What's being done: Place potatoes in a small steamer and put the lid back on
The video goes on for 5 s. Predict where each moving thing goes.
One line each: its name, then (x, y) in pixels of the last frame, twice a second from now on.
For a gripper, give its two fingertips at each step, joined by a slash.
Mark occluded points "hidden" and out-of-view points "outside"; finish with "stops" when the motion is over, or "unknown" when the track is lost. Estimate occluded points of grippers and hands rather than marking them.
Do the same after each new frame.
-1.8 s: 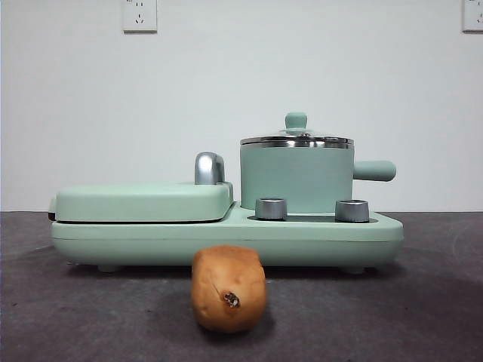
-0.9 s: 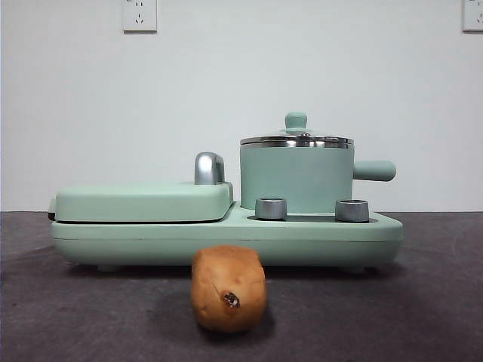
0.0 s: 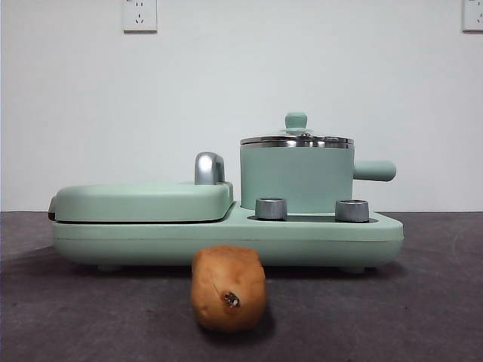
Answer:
left gripper: outside (64, 26)/(78, 9) (74, 40)/(76, 27) (135, 44)/(130, 35) (217, 70)/(251, 47) (264, 97)/(317, 74) (278, 105)/(328, 87) (281, 113)/(329, 98) (281, 127)/(329, 114) (282, 130)/(327, 121) (288, 129)/(314, 126)

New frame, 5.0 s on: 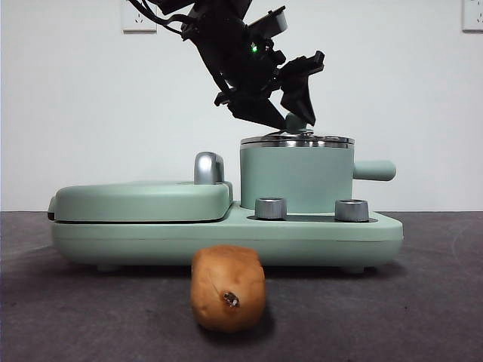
orange-brown potato: (229, 289) (229, 289) (229, 289) (229, 289) (229, 289) (229, 289) (229, 289) (229, 289) (227, 290) (262, 201) (295, 115)
glass lid with green knob: (297, 133) (297, 133) (295, 124) (277, 75) (228, 20) (189, 4) hidden hidden hidden hidden hidden
left gripper: (288, 129)/(314, 126) (290, 129)/(312, 126) (290, 118)/(308, 116) (272, 62)/(291, 59) (241, 8)/(260, 2) outside outside outside outside outside outside
right gripper: outside outside outside outside outside (313, 56)/(388, 115) (199, 172)/(298, 206) (174, 264)/(269, 271) (186, 281)/(257, 280) (233, 192)/(284, 193) (276, 117)/(312, 121)

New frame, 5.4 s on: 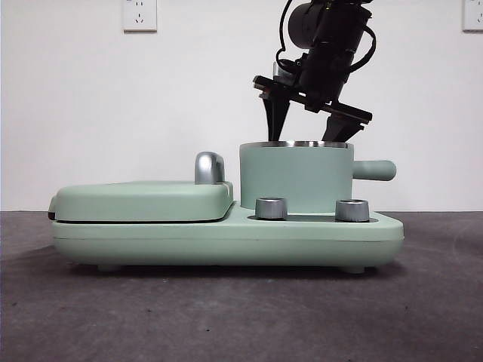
glass lid with green knob: hidden hidden hidden (229, 26) (276, 76) (289, 118) (293, 121) (295, 126) (297, 132) (299, 134) (298, 127)
left gripper: outside outside outside outside (267, 63)/(288, 58) (282, 108)/(301, 104) (285, 111)/(305, 108) (287, 117)/(307, 114) (290, 125)/(309, 122) (291, 127)/(311, 124) (290, 118)/(310, 115)
right gripper: (273, 153)/(313, 158) (293, 73)/(343, 85) (332, 0)/(380, 7) outside outside outside outside outside outside outside outside

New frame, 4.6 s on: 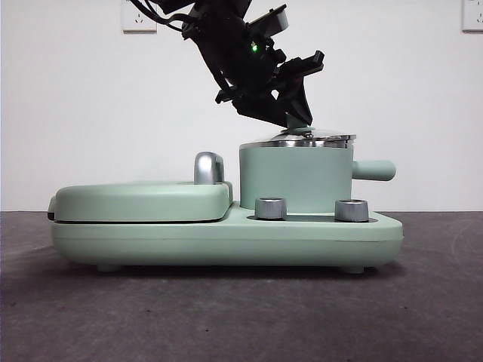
glass lid with green knob: (299, 134) (298, 125) (297, 125) (297, 129) (297, 132) stops
left gripper: (291, 127)/(311, 124) (289, 115)/(310, 112) (288, 115)/(309, 112) (288, 122)/(309, 119) (289, 127)/(310, 126) (289, 128)/(310, 126) (288, 129)/(318, 125) (267, 88)/(313, 72) (217, 24)/(268, 15) outside outside

